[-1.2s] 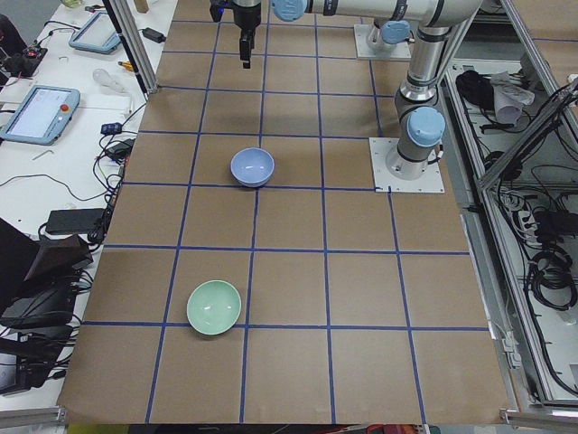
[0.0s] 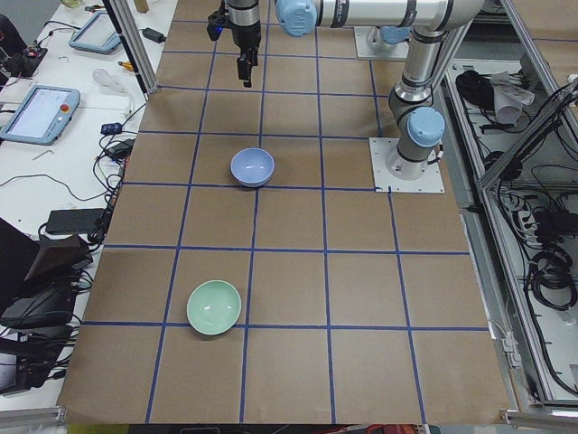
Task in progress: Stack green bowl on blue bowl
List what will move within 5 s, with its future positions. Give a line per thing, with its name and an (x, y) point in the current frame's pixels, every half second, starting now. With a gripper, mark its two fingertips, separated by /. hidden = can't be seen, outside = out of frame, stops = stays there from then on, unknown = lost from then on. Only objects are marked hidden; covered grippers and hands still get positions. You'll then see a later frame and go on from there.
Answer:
green bowl: (214, 307) (214, 307) (214, 307) (214, 307) (214, 307) (208, 292) (202, 274) (212, 238) (232, 192) (249, 155) (250, 158)
black robot gripper: (247, 87)/(250, 68) (241, 159)/(251, 141) (234, 231)/(252, 213) (229, 280)/(252, 266) (228, 308)/(251, 301) (227, 293)/(243, 289) (227, 271)/(234, 270) (237, 232)/(240, 231) (252, 184)/(256, 182) (264, 144)/(268, 141) (258, 144)/(267, 137)

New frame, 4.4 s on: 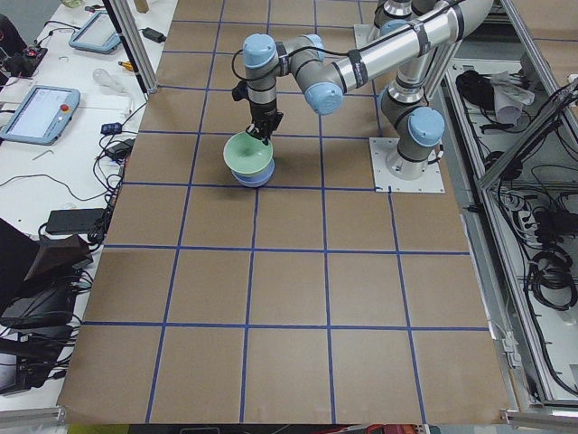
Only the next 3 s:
black robot gripper: (265, 144)/(268, 142) (259, 144)/(268, 138) (253, 144)/(267, 134) (252, 135)/(270, 121) (262, 101)/(280, 82) (265, 89)/(275, 71) (267, 77)/(271, 59)

